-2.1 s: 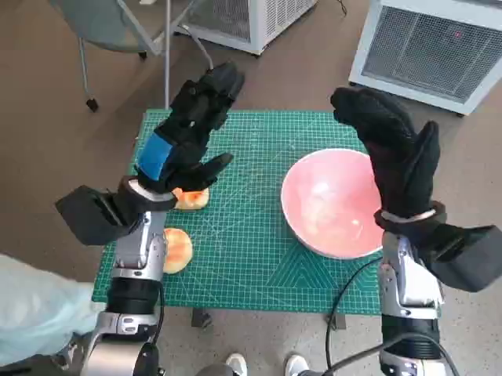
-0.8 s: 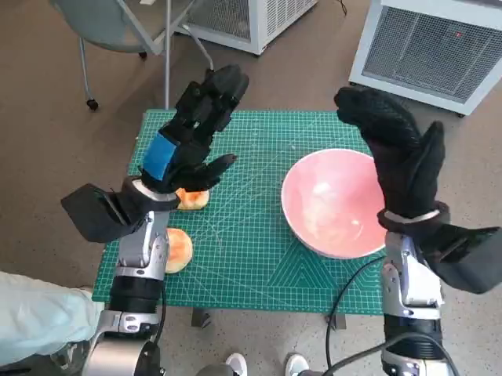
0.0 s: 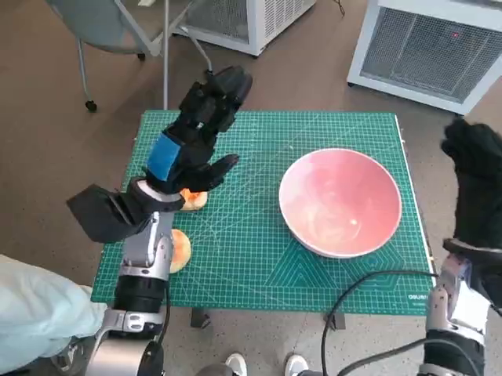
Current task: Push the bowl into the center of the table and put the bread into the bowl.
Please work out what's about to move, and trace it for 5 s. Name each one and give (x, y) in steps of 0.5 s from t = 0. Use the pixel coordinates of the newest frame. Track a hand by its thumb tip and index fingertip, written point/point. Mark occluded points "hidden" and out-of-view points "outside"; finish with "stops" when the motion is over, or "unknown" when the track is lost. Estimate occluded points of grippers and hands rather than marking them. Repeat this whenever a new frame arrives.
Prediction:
pink bowl: (340, 204) (340, 204) (340, 204) (332, 200) (309, 196) (294, 196) (280, 197) (275, 197) stops
hand on the left: (237, 157)/(246, 78) (238, 155)/(245, 76) (236, 155)/(243, 75) (227, 157)/(232, 74) (212, 163)/(215, 80) (205, 165)/(204, 82) (202, 165)/(200, 83) (203, 165)/(201, 84) (202, 167)/(202, 85) (195, 170)/(199, 89) (189, 174)/(196, 92)
hand on the right: outside (500, 182)/(470, 152) (482, 176)/(442, 154) (445, 159)/(407, 143) (419, 146)/(382, 134) (401, 139)/(363, 130) (382, 135)/(346, 127) (384, 129)/(346, 122) (413, 123)/(368, 109) (428, 144)/(359, 115) (443, 165)/(350, 122)

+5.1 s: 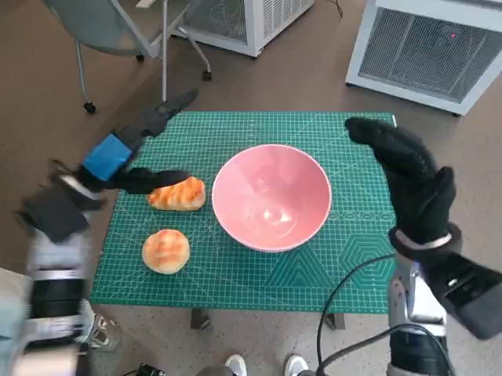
oblong ridged bread: (180, 193) (180, 193) (180, 193) (180, 193) hidden hidden (186, 170) (192, 142) (217, 145) (257, 177) (279, 198)
hand on the left: (187, 175)/(195, 93) (174, 184)/(191, 114) (179, 192)/(194, 133) (180, 200)/(196, 151) (183, 204)/(195, 164) (186, 204)/(196, 169) (185, 187)/(200, 150) (189, 163)/(208, 120) (212, 167)/(237, 123) (247, 195)/(278, 159) (261, 211)/(296, 174)
hand on the right: (446, 169)/(348, 123) (438, 175)/(342, 123) (439, 178)/(341, 124) (441, 177)/(342, 124) (443, 176)/(343, 123) (445, 175)/(343, 123) (446, 175)/(342, 124) (446, 177)/(342, 126) (447, 179)/(343, 129) (450, 181)/(343, 132) (451, 183)/(343, 135)

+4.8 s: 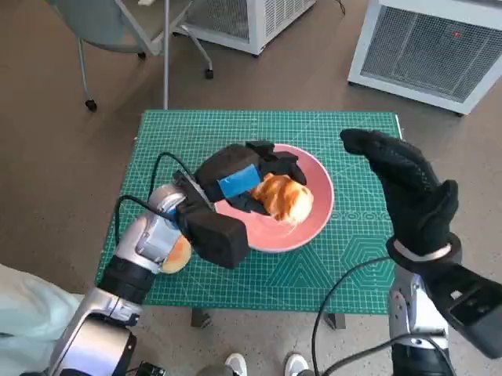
oblong ridged bread: (281, 196) (277, 201) (274, 205) (271, 210) (273, 205) stops
round bread bun: (169, 250) (169, 250) (169, 250) (169, 250) (169, 250) (169, 250) (169, 250) (169, 250) (169, 248) (172, 237) (170, 241)
hand on the left: (268, 212)/(303, 180) (251, 210)/(286, 165) (234, 208)/(268, 150) (217, 206)/(251, 135) (180, 217)/(208, 148) (164, 232)/(191, 170) (163, 250)/(191, 198) (165, 261)/(191, 216) (169, 263)/(192, 222) (167, 257)/(191, 219) (165, 259)/(189, 226)
hand on the right: (451, 183)/(344, 134) (451, 184)/(343, 136) (450, 186)/(343, 137) (450, 187)/(342, 139) (449, 188)/(341, 139) (446, 187)/(340, 139) (444, 186)/(338, 139) (442, 185)/(336, 139) (442, 184)/(336, 140) (439, 184)/(334, 140) (438, 183)/(334, 139)

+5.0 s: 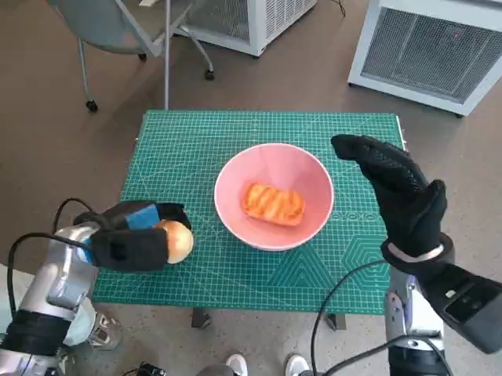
round bread bun: (170, 241) (176, 186) (232, 149) (288, 154) (284, 181) (289, 175) (282, 176) stops
hand on the left: (165, 259)/(189, 226) (166, 206)/(192, 166) (224, 171)/(253, 128) (275, 175)/(312, 134) (271, 200)/(311, 157) (276, 194)/(315, 135) (273, 181)/(304, 101) (266, 158)/(276, 48) (259, 161)/(278, 51) (252, 160)/(273, 52) (250, 157)/(266, 49)
hand on the right: (438, 183)/(334, 139) (436, 179)/(335, 139) (433, 178)/(333, 138) (436, 177)/(336, 137) (441, 183)/(339, 139) (448, 183)/(344, 138) (452, 180)/(348, 135) (466, 164)/(354, 115) (456, 144)/(348, 93) (448, 135)/(345, 86) (447, 133)/(345, 85)

